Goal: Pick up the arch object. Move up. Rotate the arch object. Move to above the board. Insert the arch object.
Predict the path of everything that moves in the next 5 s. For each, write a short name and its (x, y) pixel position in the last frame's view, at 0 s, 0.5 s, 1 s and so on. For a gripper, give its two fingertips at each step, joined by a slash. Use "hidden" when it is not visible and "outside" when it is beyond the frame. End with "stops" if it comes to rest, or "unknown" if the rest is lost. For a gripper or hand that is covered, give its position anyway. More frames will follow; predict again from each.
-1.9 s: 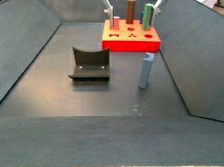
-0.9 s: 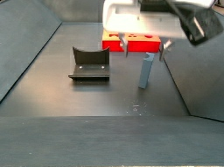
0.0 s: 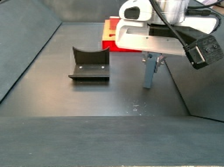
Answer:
blue arch-shaped peg: (150, 70) (151, 69) (153, 67) (156, 55) (148, 30) (145, 15) (145, 6) (146, 3) (145, 13) (142, 31) (140, 46)
gripper: (145, 69)/(158, 71) (145, 68)/(158, 70) (147, 66)/(160, 68) (149, 54)/(163, 56) (141, 30)/(154, 31) (139, 6)/(153, 8) outside outside (139, 10)/(153, 10) (136, 33)/(149, 32) (134, 47)/(146, 47)

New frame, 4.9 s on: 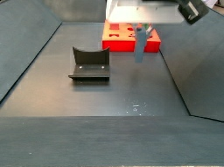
blue arch-shaped peg: (140, 45) (138, 51) (137, 57) (137, 57) (137, 57) (137, 57) (137, 57) (137, 57) (137, 57) (137, 56) (138, 50)
gripper: (134, 46)/(146, 45) (128, 56)/(148, 56) (126, 46)/(152, 46) (128, 33)/(156, 34) (129, 31)/(156, 36) (131, 29)/(155, 38) (134, 28)/(151, 39) (138, 28)/(147, 40) (140, 32)/(145, 44) (138, 46)/(142, 59) (138, 49)/(140, 55)

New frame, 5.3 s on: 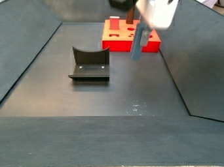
blue arch-shaped peg: (138, 41) (142, 24) (143, 8) (142, 0) hidden hidden hidden hidden hidden (113, 11) (113, 20)
gripper: (140, 39)/(142, 44) (145, 21)/(148, 26) outside/(154, 1) outside outside outside outside outside outside (108, 10)/(118, 9) (108, 18)/(117, 18)

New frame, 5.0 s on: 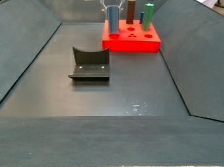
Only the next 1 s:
blue arch-shaped peg: (113, 20) (114, 25) (116, 33)
gripper: (108, 18)/(117, 18) (110, 23)/(119, 23) (111, 31)/(120, 31)

